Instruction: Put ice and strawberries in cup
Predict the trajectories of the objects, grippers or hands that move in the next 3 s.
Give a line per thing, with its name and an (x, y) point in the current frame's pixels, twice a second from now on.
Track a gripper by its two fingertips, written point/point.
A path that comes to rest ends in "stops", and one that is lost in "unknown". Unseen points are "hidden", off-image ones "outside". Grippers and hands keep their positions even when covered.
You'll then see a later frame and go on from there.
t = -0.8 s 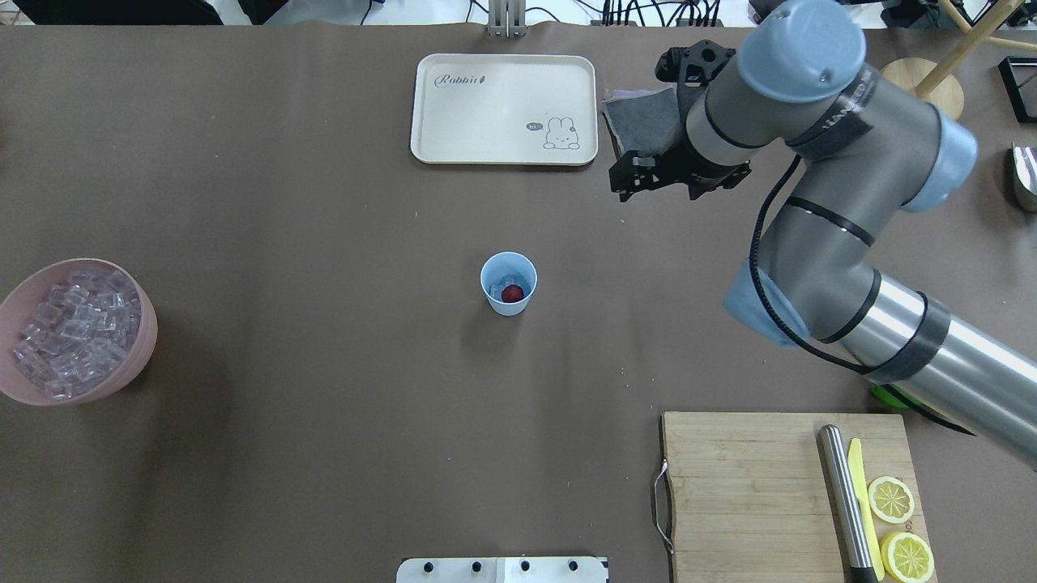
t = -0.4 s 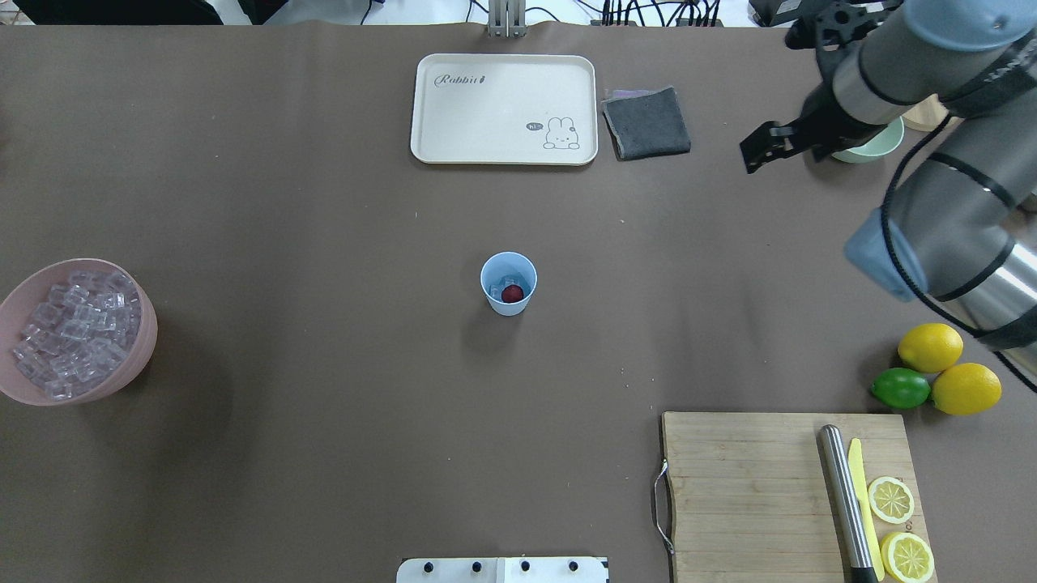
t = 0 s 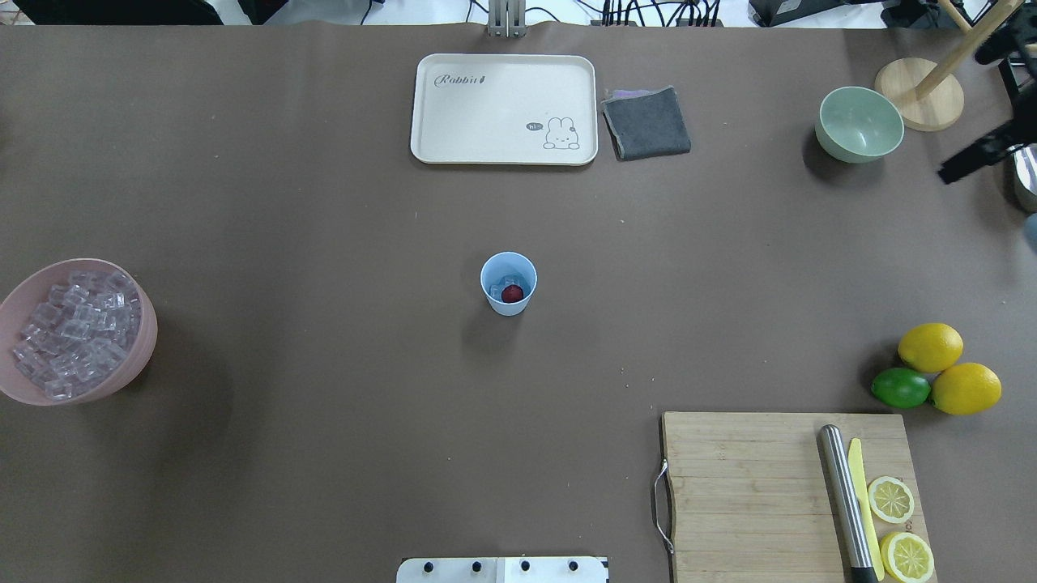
robot's right gripper: (936, 176)/(995, 147) outside outside outside outside outside outside

